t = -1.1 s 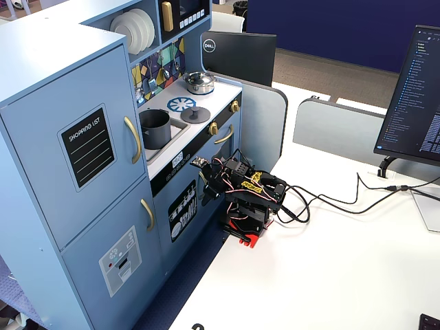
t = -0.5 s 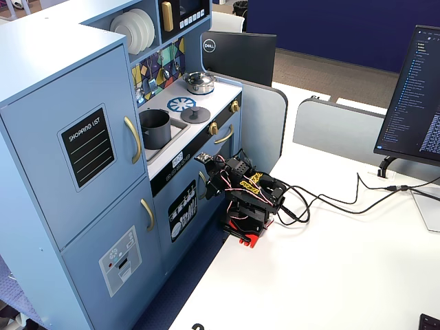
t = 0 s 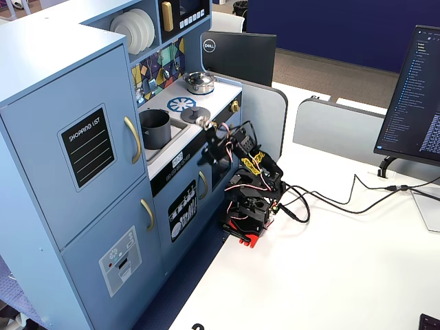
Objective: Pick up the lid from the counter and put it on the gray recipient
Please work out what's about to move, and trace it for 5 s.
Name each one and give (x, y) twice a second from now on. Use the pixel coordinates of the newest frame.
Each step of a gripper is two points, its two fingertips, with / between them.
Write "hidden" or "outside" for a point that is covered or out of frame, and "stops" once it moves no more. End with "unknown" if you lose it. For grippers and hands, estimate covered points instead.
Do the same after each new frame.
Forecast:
gray pot lid: (195, 115) (195, 115) (195, 115) (195, 115) (195, 115) (195, 115) (192, 111) (181, 102) (170, 101) (159, 111) (154, 116)
black robot gripper: (198, 163)/(197, 164) (193, 111)/(192, 113) (196, 110)/(195, 113) (194, 110)/(190, 115) (193, 110)/(183, 118) (193, 109)/(183, 115) (190, 106)/(186, 109) (179, 96)/(176, 99) (167, 95)/(165, 99) (156, 106)/(153, 110) (150, 112)/(146, 117)

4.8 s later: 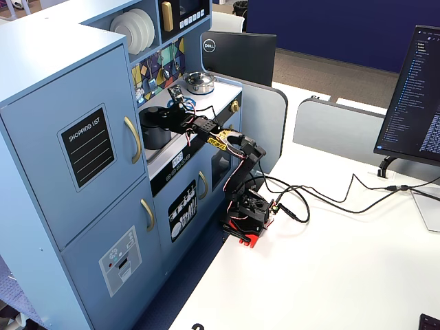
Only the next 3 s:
black robot gripper: (151, 112)/(147, 115) (150, 111)/(146, 119) (149, 110)/(144, 123) (148, 109)/(142, 126) (188, 147)/(181, 157) (204, 190)/(201, 192) (206, 202)/(205, 201)

